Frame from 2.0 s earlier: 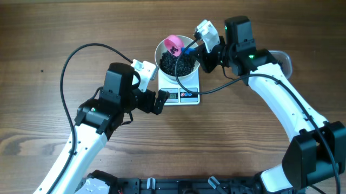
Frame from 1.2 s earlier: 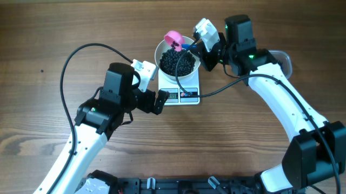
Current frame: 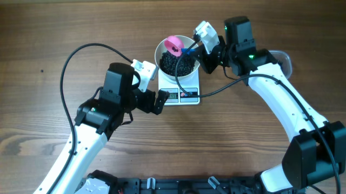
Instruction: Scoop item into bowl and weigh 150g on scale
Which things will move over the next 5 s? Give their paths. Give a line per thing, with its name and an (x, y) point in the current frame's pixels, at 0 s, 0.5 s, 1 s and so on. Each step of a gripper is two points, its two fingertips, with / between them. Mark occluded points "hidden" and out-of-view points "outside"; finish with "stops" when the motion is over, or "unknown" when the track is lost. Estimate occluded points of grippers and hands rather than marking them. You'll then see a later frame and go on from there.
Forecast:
pink scoop with blue handle: (177, 47) (178, 47) (183, 44) (221, 46) (259, 49) (282, 62) hidden (271, 65) (274, 66) (277, 69) (279, 72)
right gripper: (189, 53)/(190, 51) (190, 53)/(191, 50) (192, 51)/(194, 48) (231, 53)/(232, 50) (269, 56)/(271, 53) (289, 67)/(290, 64) (273, 68)/(273, 64) (270, 69)/(271, 64) (279, 70)/(280, 66) (289, 73)/(292, 67) (299, 78)/(304, 67)

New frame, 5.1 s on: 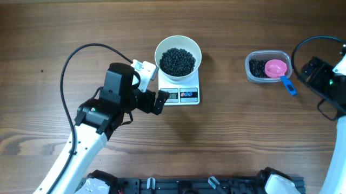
pink scoop with blue handle: (279, 73) (279, 73) (279, 73) (279, 73) (278, 73) (278, 73) (276, 72) (276, 66) (278, 44) (244, 9) (199, 23)
right gripper: (301, 79)/(306, 67) (299, 87)/(306, 72) (307, 68)/(312, 57) (308, 62)/(311, 54) (302, 74)/(303, 66) (296, 86)/(294, 77) (292, 87)/(288, 76) (289, 78)/(288, 72) (291, 58)/(292, 54) (258, 26)/(261, 22) (212, 31)/(214, 27)

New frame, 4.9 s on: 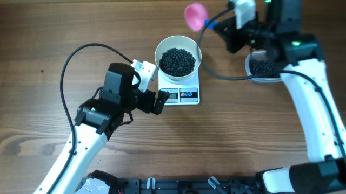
pink scoop with blue handle: (201, 19) (191, 36) (181, 53) (180, 56) (183, 51) (183, 45) (183, 45) (182, 46) (182, 45) (182, 45) (178, 47)
right gripper: (214, 29)/(216, 24) (201, 42)/(203, 38) (189, 55)/(190, 52) (188, 57)/(189, 54) (193, 53)/(193, 50) (194, 48)/(195, 46) (194, 49)/(195, 46) (194, 49)/(195, 46) (194, 49)/(195, 46) (193, 49)/(194, 46) (189, 50)/(191, 48)

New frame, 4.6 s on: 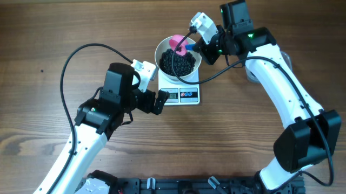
pink scoop with blue handle: (182, 45) (177, 48) (181, 47) (181, 47) (177, 54) (192, 41) (201, 30) (185, 30) (183, 33) (180, 36) (189, 21)
right gripper: (192, 48)/(194, 46) (189, 51)/(190, 48) (191, 50)/(192, 47) (191, 50)/(192, 47) (189, 56)/(190, 53) (207, 45)/(208, 42) (219, 35)/(221, 32) (199, 35)/(200, 31) (196, 38)/(197, 35) (192, 42)/(194, 39) (199, 29)/(201, 26)

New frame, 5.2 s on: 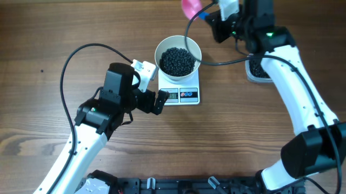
pink scoop with blue handle: (195, 10) (246, 34) (272, 56) (268, 68) (272, 72) (272, 72) (272, 72) (272, 72) (271, 69) (276, 61) (250, 17)
right gripper: (205, 19)/(207, 16) (255, 41)/(257, 38) (280, 61)/(282, 58) (275, 71)/(276, 66) (288, 60)/(294, 50) (285, 62)/(291, 54) (291, 83)/(286, 68) (287, 95)/(280, 79) (277, 88)/(276, 79) (281, 74)/(283, 69) (258, 39)/(263, 35)

